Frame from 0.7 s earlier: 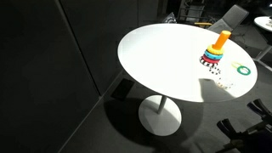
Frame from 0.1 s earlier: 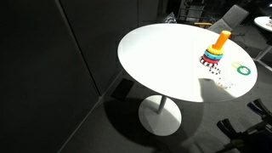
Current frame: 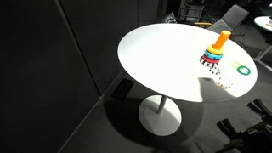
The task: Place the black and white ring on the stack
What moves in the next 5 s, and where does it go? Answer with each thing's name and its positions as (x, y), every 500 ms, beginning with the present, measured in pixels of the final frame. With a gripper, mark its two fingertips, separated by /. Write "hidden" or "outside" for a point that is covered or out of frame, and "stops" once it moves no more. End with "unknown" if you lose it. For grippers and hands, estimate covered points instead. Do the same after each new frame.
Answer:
gripper: outside/(269, 45) (263, 36)/(254, 42) (253, 41)/(242, 48) (248, 47)/(235, 54) (245, 49)/(233, 56) (246, 51)/(232, 57) (242, 55)/(227, 60) (235, 57)/(220, 60) (228, 61)/(213, 63) (226, 65)/(212, 67) (224, 67)/(209, 69)

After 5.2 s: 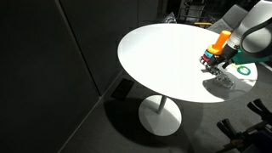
black and white ring: (215, 71) (215, 71) (213, 70) (214, 58) (215, 45) (219, 37) (223, 31) (222, 34) (219, 41) (217, 47) (217, 47)
gripper: (223, 68)/(208, 70) (221, 70)/(207, 71) (217, 70)/(208, 70) (217, 62)/(207, 63) (220, 46)/(209, 47) (225, 34)/(214, 35) (229, 29)/(218, 30) (230, 30)/(219, 31) (230, 35)/(219, 36) (231, 37)/(216, 38) (233, 37)/(218, 38)

